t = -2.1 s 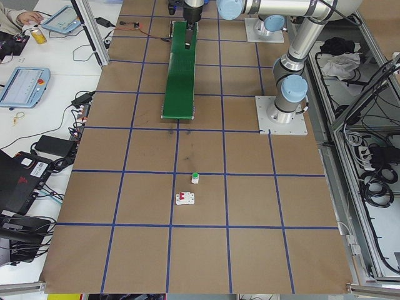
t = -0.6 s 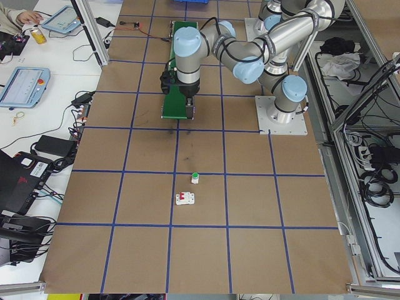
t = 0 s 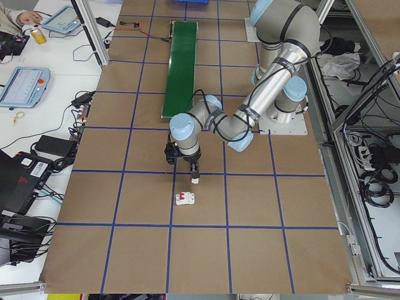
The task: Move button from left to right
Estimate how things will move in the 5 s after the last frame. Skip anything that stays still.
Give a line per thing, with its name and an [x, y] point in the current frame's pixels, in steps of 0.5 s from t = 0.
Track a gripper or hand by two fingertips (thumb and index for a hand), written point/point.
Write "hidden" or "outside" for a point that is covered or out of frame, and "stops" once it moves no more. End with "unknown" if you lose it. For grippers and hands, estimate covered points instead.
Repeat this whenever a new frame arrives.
white push button with green cap: [195, 178] [195, 178] [195, 178] [195, 179] [193, 175] [185, 143] [176, 112] [171, 96] [169, 100] [168, 103] [170, 100]
human hand: [36, 22]/[42, 19] outside outside outside [24, 19]/[31, 16] [29, 20]/[35, 18] [34, 21]/[40, 19] stops
robot's left gripper: [198, 176]/[196, 158] [197, 183]/[196, 165] [195, 187]/[195, 170] [197, 181]/[197, 180] [201, 182]/[201, 182] [195, 153]/[195, 153] [179, 107]/[179, 107] [176, 97]/[176, 97] [171, 103]/[171, 103] [173, 109]/[172, 100] [178, 111]/[177, 97]

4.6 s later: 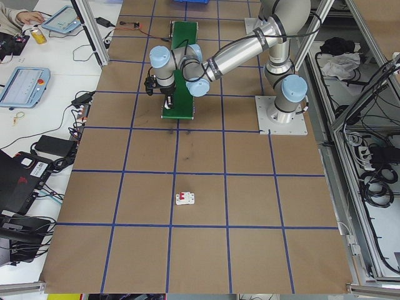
white push button with green cap: [168, 103] [171, 99] [173, 94] [174, 86] [175, 78] [176, 71] [177, 64] [177, 59] [177, 55] [178, 47] hidden
robot's left gripper: [173, 109]/[173, 100] [179, 110]/[178, 96] [195, 91]/[192, 77] [203, 85]/[200, 72] [198, 82]/[196, 70] [195, 77]/[193, 64] [194, 76]/[193, 63] [193, 75]/[193, 62] [192, 74]/[193, 60] [191, 71]/[191, 58] [191, 70]/[192, 56]
robot's right gripper: outside outside outside outside [180, 5]/outside [178, 11]/[180, 5] [178, 14]/[183, 7] [177, 17]/[182, 10] [177, 19]/[182, 13] [173, 24]/[180, 18] [174, 29]/[180, 22]

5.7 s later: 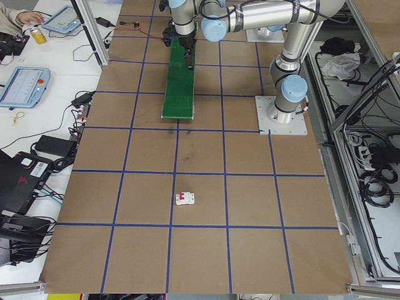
robot's right gripper: [176, 32]/[180, 25] [179, 28]/[181, 24] [178, 22]/[178, 21] [175, 6]/[175, 5] outside outside outside outside outside outside outside

